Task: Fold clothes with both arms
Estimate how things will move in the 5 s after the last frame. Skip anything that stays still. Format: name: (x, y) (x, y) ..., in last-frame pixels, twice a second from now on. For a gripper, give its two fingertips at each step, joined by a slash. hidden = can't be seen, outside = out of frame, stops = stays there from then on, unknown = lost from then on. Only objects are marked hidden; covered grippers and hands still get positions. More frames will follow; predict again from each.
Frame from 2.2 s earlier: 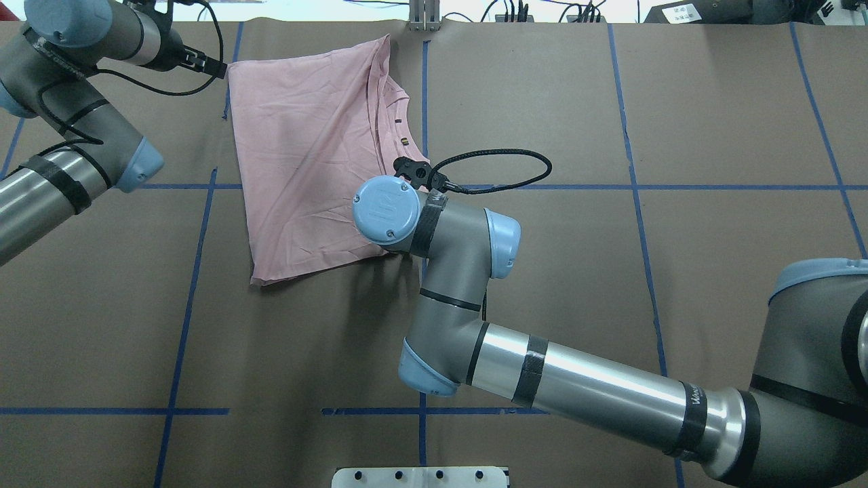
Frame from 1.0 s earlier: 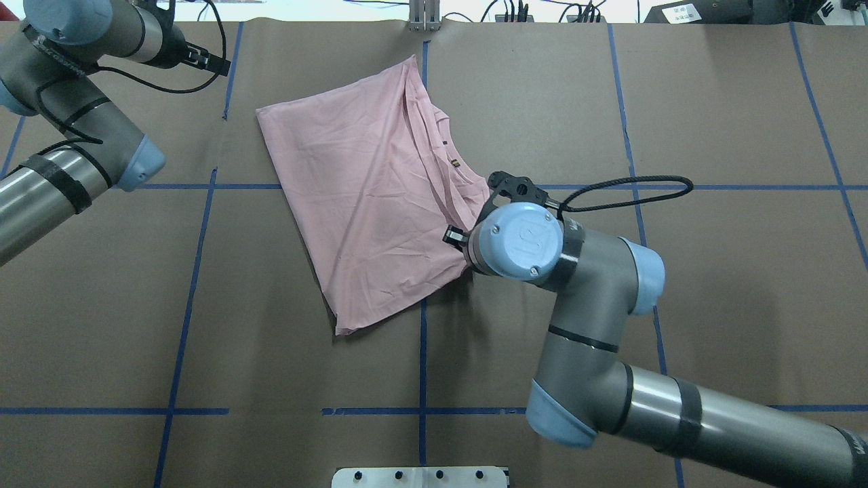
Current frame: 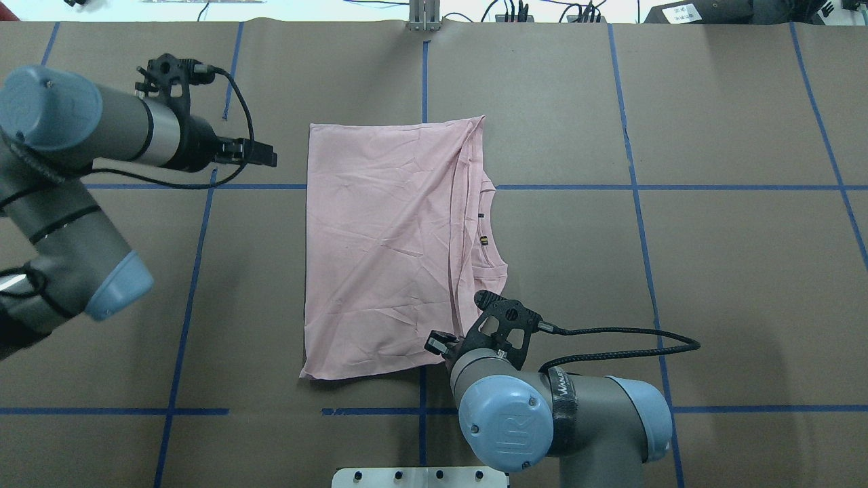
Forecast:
pink shirt: (396, 247) (396, 247) (396, 247) (396, 247) (396, 247) (398, 250) (411, 284) (413, 320) (408, 303) (411, 288) (411, 283)
robot's left gripper: (230, 164)/(275, 166) (263, 298)/(309, 289) (289, 353)/(319, 344) (299, 371)/(328, 363) (313, 377)/(328, 374) (321, 378)/(322, 378) (319, 393)/(320, 393) (322, 398)/(324, 398) (320, 328)/(322, 328) (313, 245)/(315, 245) (267, 168)/(293, 170)
robot's right gripper: (459, 342)/(462, 343) (460, 341)/(462, 342) (461, 338)/(463, 339) (461, 338)/(464, 339) (462, 337)/(464, 338) (465, 336)/(468, 337) (493, 344)/(496, 345) (510, 361)/(513, 362) (482, 299)/(485, 300) (466, 224)/(469, 225) (448, 155)/(486, 165)

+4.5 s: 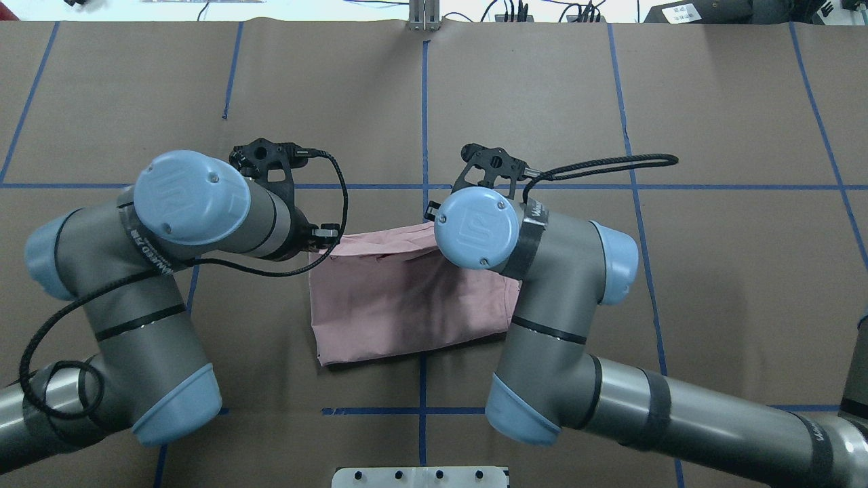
robot's left gripper: (313, 242)/(315, 242) (266, 167)/(293, 170) (239, 148)/(290, 159) (91, 70)/(146, 104) outside outside outside outside outside outside outside
robot's right gripper: (465, 222)/(468, 223) (448, 154)/(487, 164) (473, 133)/(522, 139) (621, 111)/(675, 103) (846, 112)/outside outside outside outside outside stops

